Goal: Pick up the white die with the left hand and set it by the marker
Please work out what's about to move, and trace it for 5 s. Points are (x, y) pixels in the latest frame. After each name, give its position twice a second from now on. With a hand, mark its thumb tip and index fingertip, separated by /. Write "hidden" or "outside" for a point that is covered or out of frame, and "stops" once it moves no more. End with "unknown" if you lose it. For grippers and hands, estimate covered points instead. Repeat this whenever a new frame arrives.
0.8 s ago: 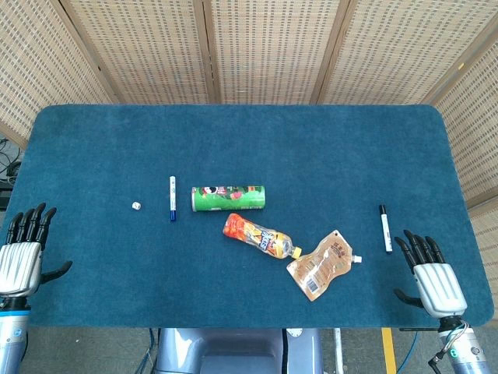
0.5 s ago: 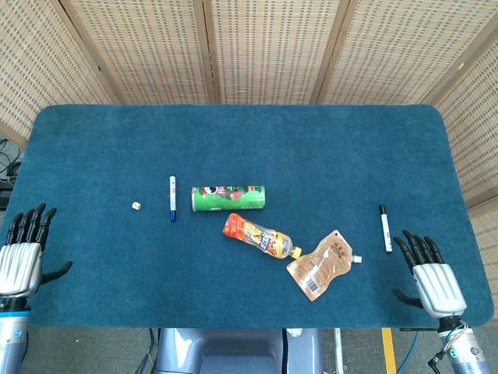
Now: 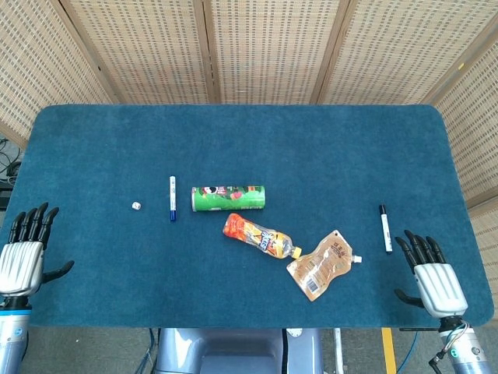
left robot hand: (74, 261)/(58, 207) (80, 248)/(71, 194) (88, 228)/(86, 191) (98, 214)/(102, 192) (112, 212)/(116, 194) (123, 212)/(127, 196) (128, 211)/(132, 197) (134, 211)/(137, 198) stops
right robot hand: (395, 290)/(395, 238) (395, 289)/(396, 236) (395, 289)/(397, 237) (396, 290)/(398, 237) (397, 289)/(400, 236) (399, 288)/(403, 235) (401, 288)/(404, 235) (401, 287)/(405, 234) stops

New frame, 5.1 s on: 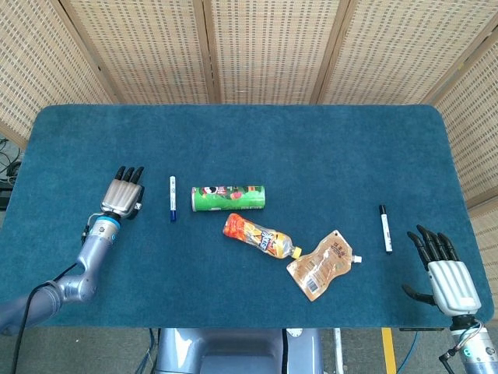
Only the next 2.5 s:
small white die: (138, 206) (156, 195) (166, 187) (172, 194) (178, 229) (178, 228)
left robot hand: (137, 210)/(139, 201) (156, 200)/(158, 190) (166, 193)/(168, 183) (167, 188)/(170, 173) (153, 196)/(159, 171) (123, 217)/(126, 183)

